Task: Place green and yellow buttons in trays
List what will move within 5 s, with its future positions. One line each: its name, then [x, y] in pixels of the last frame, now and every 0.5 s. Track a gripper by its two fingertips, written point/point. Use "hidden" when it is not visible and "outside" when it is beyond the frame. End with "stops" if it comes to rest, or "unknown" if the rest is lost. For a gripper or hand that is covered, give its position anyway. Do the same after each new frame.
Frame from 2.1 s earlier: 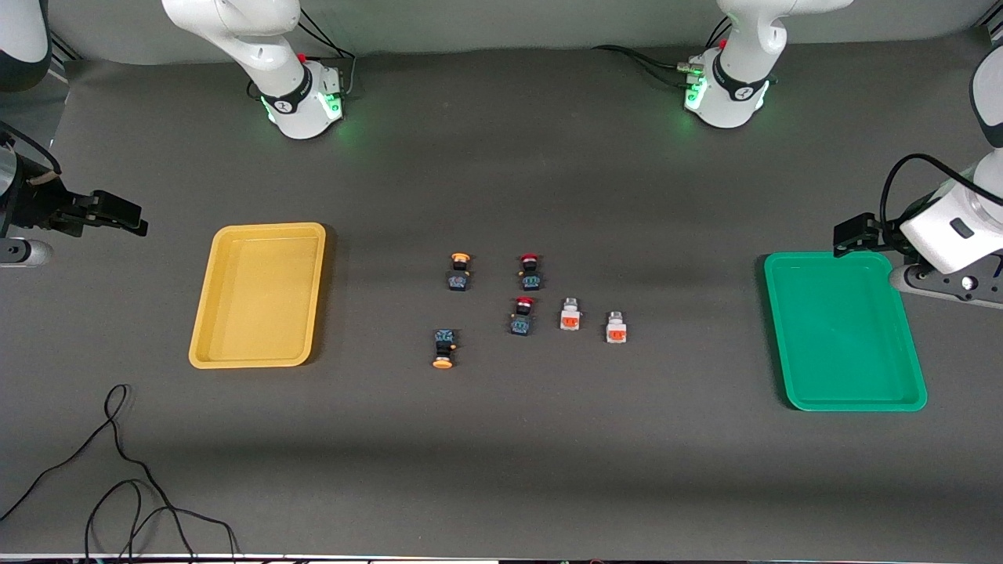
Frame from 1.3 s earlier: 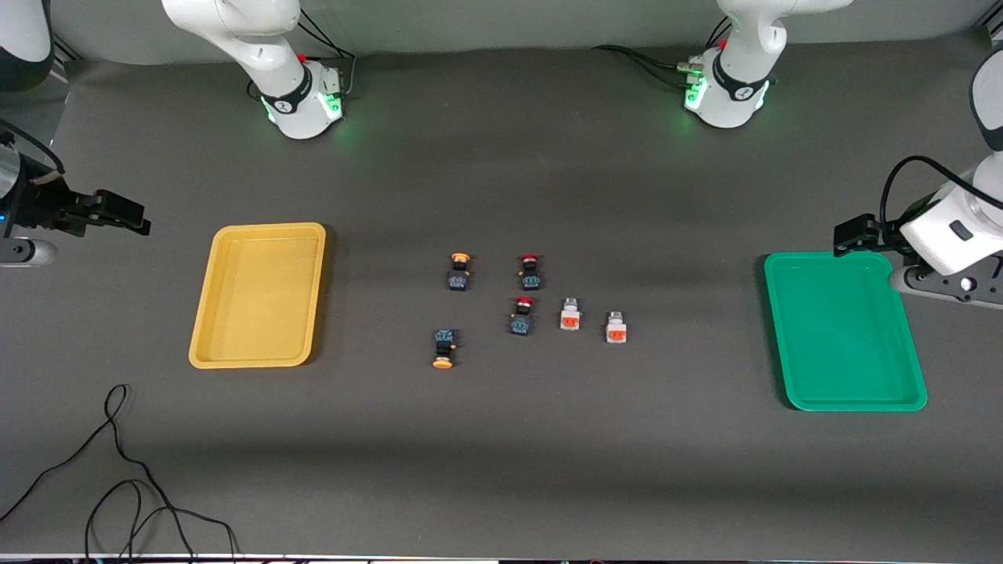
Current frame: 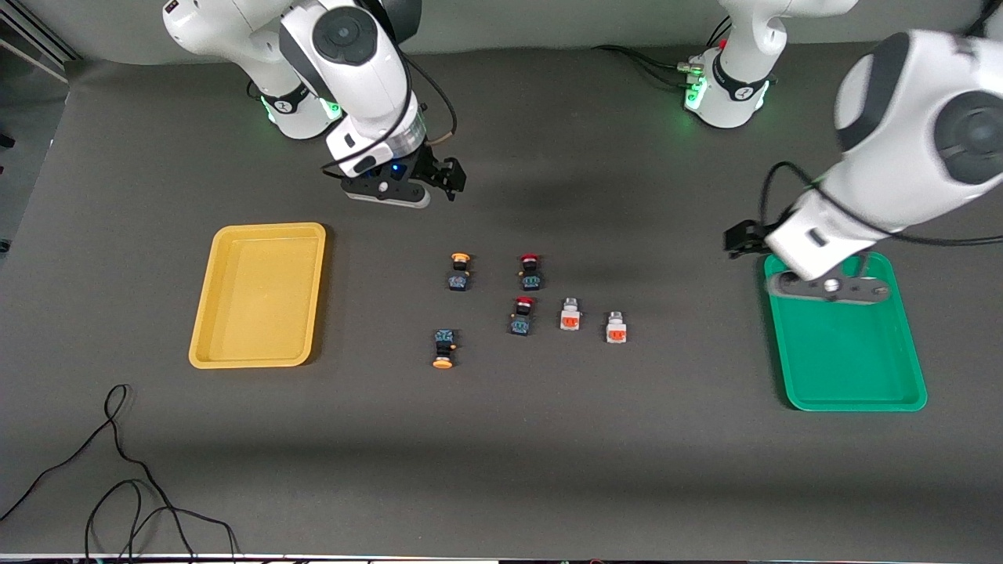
yellow-capped black button: [459, 271] [459, 271] [459, 271] [459, 271] hidden hidden [182, 260] [183, 274] [219, 298] [226, 305] [229, 309]
white and orange button: [616, 327] [616, 327] hidden hidden hidden hidden hidden [920, 309] [921, 337] [898, 346] [879, 351]
robot's left gripper: [736, 254]/[795, 258] [655, 285]/[707, 289] [623, 316]/[669, 320] [599, 328]/[640, 330] [602, 328]/[632, 330] [615, 329]/[633, 329] [699, 302]/[723, 300] [879, 308]/[906, 308] [917, 336]/[940, 338] [869, 354]/[889, 356] [868, 350]/[893, 353]
robot's right gripper: [402, 190]/[450, 197] [428, 239]/[468, 241] [435, 272]/[473, 274] [443, 286]/[463, 287] [437, 286]/[455, 287] [377, 265]/[399, 265] [186, 284]/[209, 280] [173, 297]/[192, 291] [219, 314]/[235, 309] [203, 332]/[239, 319] [184, 343]/[230, 328]

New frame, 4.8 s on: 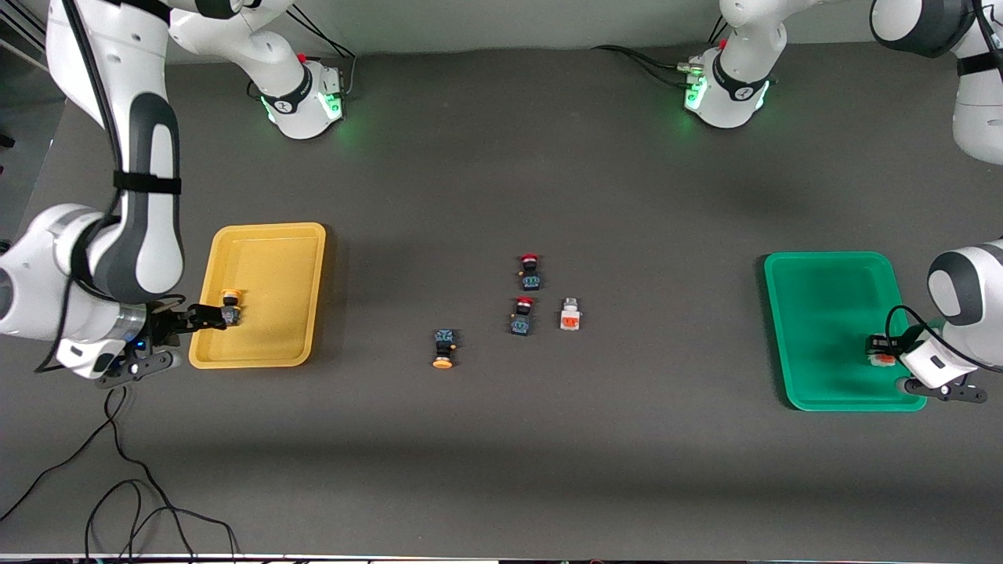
yellow-capped black button: [444, 348] [444, 348] [444, 348] [444, 348] [444, 348] [437, 339] [426, 322] [305, 297] [252, 279] [270, 286] [280, 294]
white and orange button: [570, 315] [570, 315] [570, 315] [570, 315] [570, 315] hidden hidden hidden hidden [785, 306] [861, 311]
robot's left gripper: [870, 350]/[890, 352] [873, 337]/[921, 344] [870, 292]/[921, 300] [699, 302]/[750, 304] [598, 318]/[643, 317] [558, 318]/[598, 317] [563, 317]/[587, 317] [572, 324]/[590, 323] [636, 312]/[659, 308] [760, 310]/[785, 308] [854, 313]/[879, 314]
robot's right gripper: [178, 340]/[221, 325] [278, 336]/[327, 328] [393, 322]/[441, 325] [414, 340]/[458, 345] [415, 351]/[454, 356] [429, 355]/[443, 356] [420, 327]/[436, 329] [302, 309]/[319, 308] [242, 286]/[256, 283] [269, 294]/[282, 291] [262, 307]/[292, 300]

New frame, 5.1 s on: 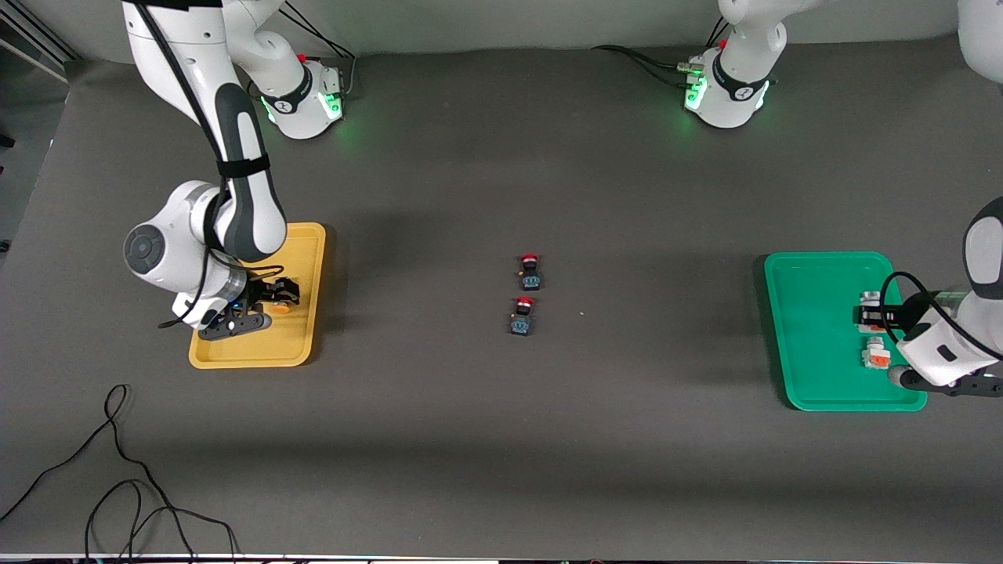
white and orange button: [871, 312] [848, 326] [837, 332] [829, 337] stops
robot's left gripper: [857, 315]/[882, 317] [836, 328]/[857, 330] [823, 335]/[844, 337] [819, 341]/[838, 343] [812, 341]/[839, 343] [841, 323]/[892, 327] [879, 261]/[943, 267] [883, 234]/[955, 243] [879, 235]/[948, 243] [875, 233]/[944, 240] [868, 238]/[937, 245]
robot's right gripper: [262, 308]/[294, 300] [226, 307]/[270, 296] [171, 289]/[222, 275] [146, 267]/[202, 255] [122, 239]/[178, 228] [88, 228]/[145, 223] [81, 231]/[141, 226] stops

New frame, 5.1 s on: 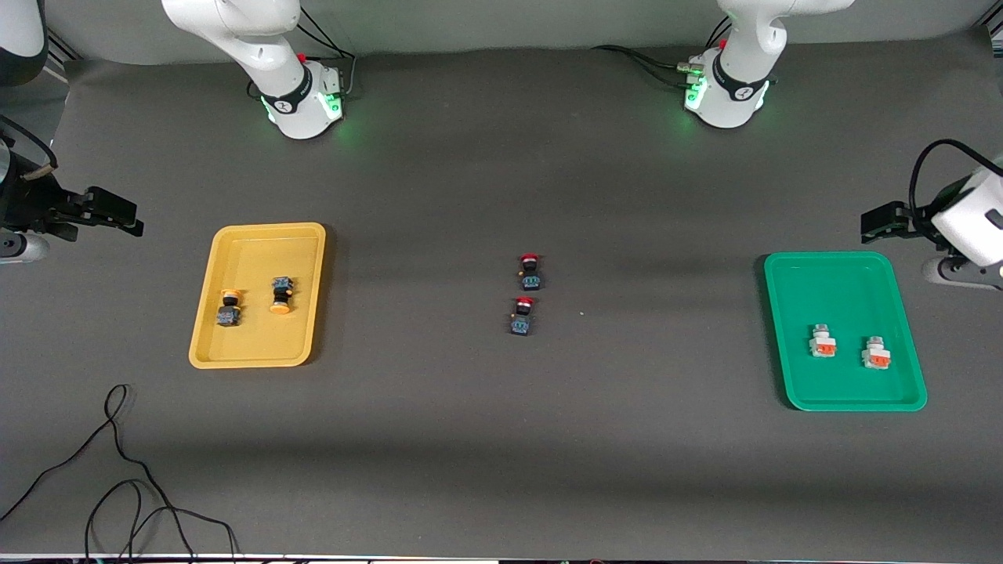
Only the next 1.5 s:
robot's left gripper: [866, 237]/[934, 244] [845, 234]/[910, 240] [814, 241]/[877, 241] [807, 245]/[869, 245]

